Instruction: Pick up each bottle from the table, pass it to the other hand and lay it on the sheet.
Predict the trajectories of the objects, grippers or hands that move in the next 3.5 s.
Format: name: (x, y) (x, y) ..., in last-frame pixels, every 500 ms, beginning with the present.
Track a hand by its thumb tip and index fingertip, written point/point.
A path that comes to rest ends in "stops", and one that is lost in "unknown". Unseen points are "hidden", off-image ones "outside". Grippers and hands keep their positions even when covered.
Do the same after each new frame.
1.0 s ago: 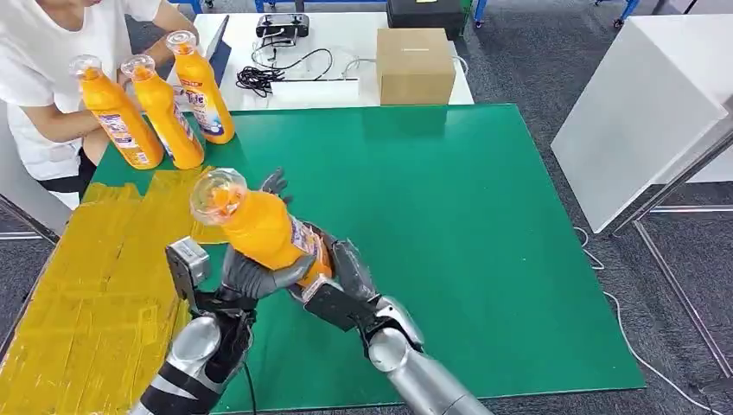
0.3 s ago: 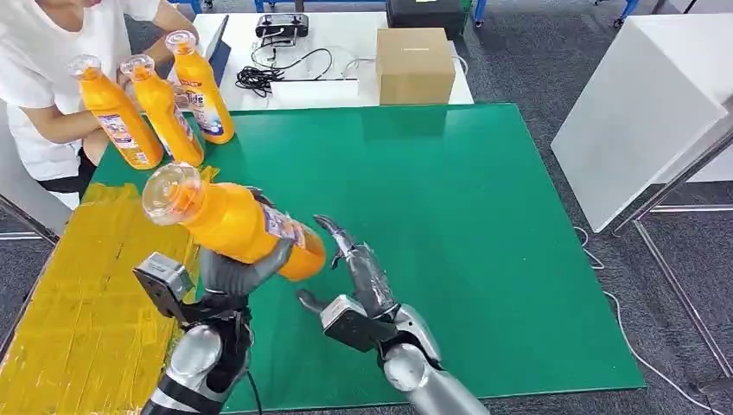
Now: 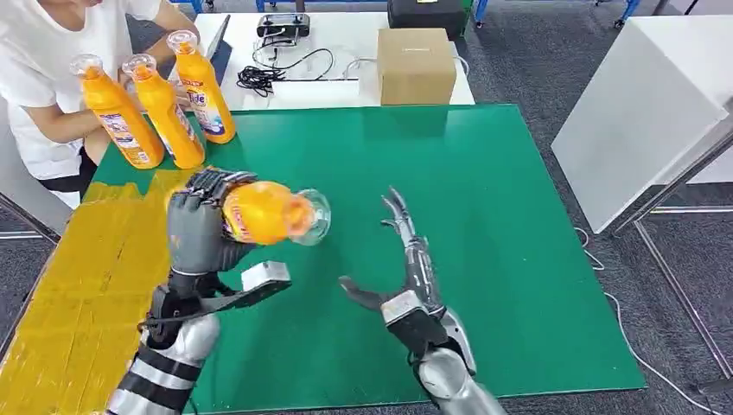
orange detergent bottle: (242, 213) (198, 215) (179, 227) (177, 238) (179, 217) (182, 196) (185, 176) (186, 177)
left robot hand: (251, 243)/(254, 177) (216, 234)/(213, 186) (199, 240)/(195, 200) (199, 250)/(193, 211) (214, 240)/(188, 189) (235, 246)/(196, 180) (272, 305)/(244, 218) (274, 319)/(252, 229)
right robot hand: (341, 280)/(391, 189) (379, 267)/(442, 174) (393, 258)/(461, 166) (394, 255)/(460, 165) (398, 263)/(463, 177) (406, 273)/(471, 190) (421, 287)/(491, 205) (426, 291)/(495, 210)

